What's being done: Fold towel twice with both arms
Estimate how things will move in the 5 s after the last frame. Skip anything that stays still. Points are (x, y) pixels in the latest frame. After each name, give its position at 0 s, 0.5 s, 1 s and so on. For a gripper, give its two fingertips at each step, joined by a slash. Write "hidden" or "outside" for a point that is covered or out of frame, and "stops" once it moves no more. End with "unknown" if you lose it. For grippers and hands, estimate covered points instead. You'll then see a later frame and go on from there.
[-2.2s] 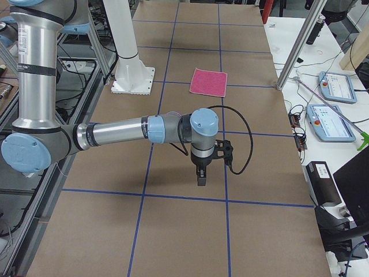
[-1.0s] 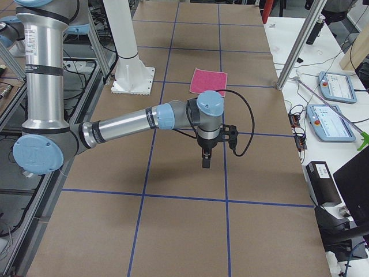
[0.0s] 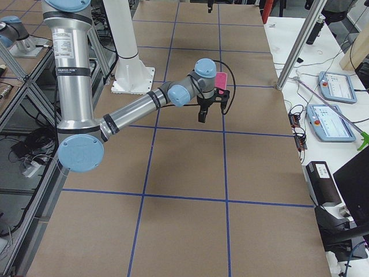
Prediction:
robot's left gripper: (210, 11)/(209, 14) (208, 25)/(210, 28) (204, 44)/(208, 47) (200, 61)/(204, 64) (199, 66)/(202, 68) (199, 67)/(201, 69) (197, 68)/(199, 70) (196, 69)/(197, 71) stops
robot's right gripper: (207, 108)/(203, 122) (204, 94)/(198, 106) (200, 84)/(192, 95) (198, 81)/(190, 92) (197, 81)/(190, 92) (197, 81)/(190, 92) (197, 81)/(189, 92) (197, 81)/(189, 92) (197, 81)/(189, 92) (195, 82)/(188, 93) (191, 83)/(184, 93)

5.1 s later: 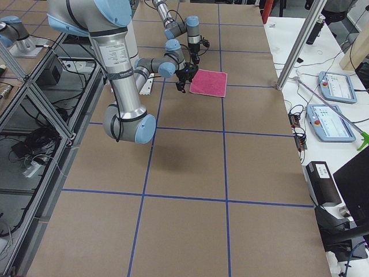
robot's right gripper: (191, 83)/(185, 93) (192, 85)/(186, 94) (192, 87)/(188, 92) (192, 88)/(189, 92) (193, 87)/(190, 91) (193, 88)/(190, 92) (192, 89)/(188, 93) (191, 89)/(189, 93) (191, 90)/(189, 92) (191, 90)/(191, 90) (189, 87)/(189, 87)

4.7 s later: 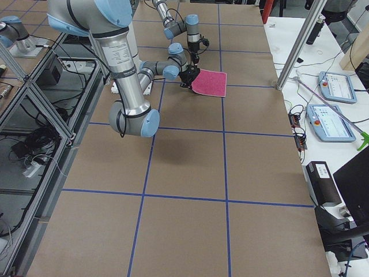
robot's left gripper: (196, 69)/(196, 69) (192, 65)/(192, 65) (189, 62)/(189, 62) (191, 63)/(191, 63) (196, 64)/(196, 64) (202, 66)/(202, 66) (204, 67)/(204, 67) (206, 68)/(206, 68) (208, 68)/(209, 68) (210, 69)/(210, 69) (211, 70)/(211, 70)
robot's right gripper: (191, 89)/(191, 89) (188, 85)/(188, 85) (185, 81)/(185, 81) (189, 84)/(189, 84) (195, 85)/(195, 85) (199, 86)/(199, 87) (202, 89)/(202, 89) (205, 88)/(205, 88) (208, 88)/(208, 88) stops

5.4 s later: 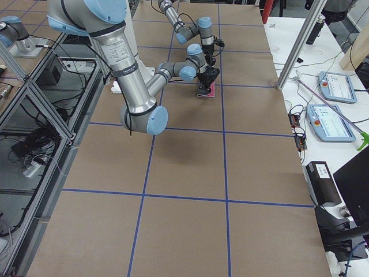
robot's left gripper: (212, 71)/(212, 71) (212, 69)/(215, 70) (209, 65)/(213, 69) (205, 65)/(208, 68) (200, 69)/(203, 72) (199, 71)/(200, 73) stops
robot's right gripper: (210, 91)/(210, 91) (214, 87)/(210, 94) (218, 87)/(212, 98) (220, 97)/(218, 109) (222, 107)/(223, 120) (223, 112)/(225, 125) stops

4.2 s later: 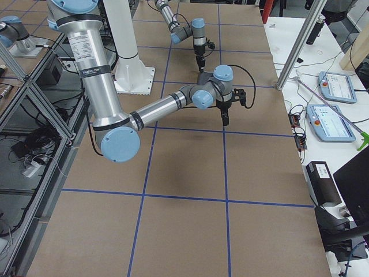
pink and grey towel: (206, 84) (206, 84) (206, 83) (206, 82) (205, 78) (204, 73) (204, 73) (204, 75) (204, 76) stops
robot's left gripper: (201, 71)/(202, 73) (201, 72)/(202, 73) (201, 72)/(201, 73) (203, 70)/(203, 70) (202, 64)/(202, 64) (201, 59)/(201, 59) (203, 62)/(203, 62) (203, 69)/(203, 69) (204, 75)/(204, 75) (202, 77)/(202, 77) (199, 78)/(199, 78)
robot's right gripper: (223, 112)/(225, 125) (223, 112)/(225, 125) (223, 112)/(225, 125) (222, 113)/(225, 126) (221, 115)/(224, 128) (220, 118)/(222, 131) (219, 121)/(222, 135) stops

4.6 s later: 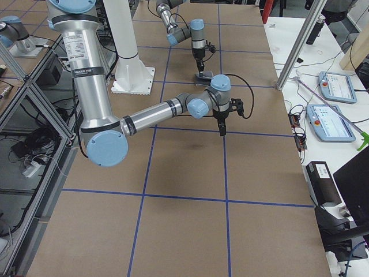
robot's left gripper: (202, 77)/(202, 77) (199, 78)/(199, 78) (198, 78)/(198, 79) (200, 72)/(202, 75) (202, 51)/(202, 57) (207, 27)/(204, 34) (210, 5)/(206, 11) outside outside stops
robot's right gripper: (219, 122)/(222, 135) (219, 122)/(222, 135) (219, 122)/(222, 136) (220, 123)/(223, 136) (221, 140)/(226, 155) (212, 170)/(219, 188) (197, 187)/(202, 208) stops

